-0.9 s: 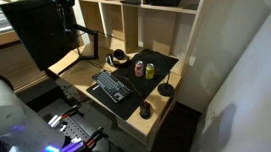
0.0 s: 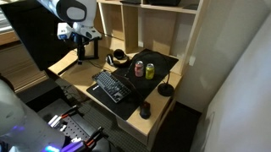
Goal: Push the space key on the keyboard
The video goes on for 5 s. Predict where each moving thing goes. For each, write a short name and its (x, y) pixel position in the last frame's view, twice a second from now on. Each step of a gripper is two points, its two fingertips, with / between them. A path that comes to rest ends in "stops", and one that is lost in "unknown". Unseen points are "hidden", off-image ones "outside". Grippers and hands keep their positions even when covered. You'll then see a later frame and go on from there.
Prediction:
robot gripper: (80, 65)/(82, 58) (82, 73)/(85, 67) (86, 84)/(90, 77) (90, 87)/(94, 80) (93, 88)/(98, 81) (93, 88)/(97, 82) (93, 88)/(96, 83) (92, 88)/(94, 85) (90, 89)/(92, 87) (89, 90)/(90, 89) (90, 88)/(91, 87)

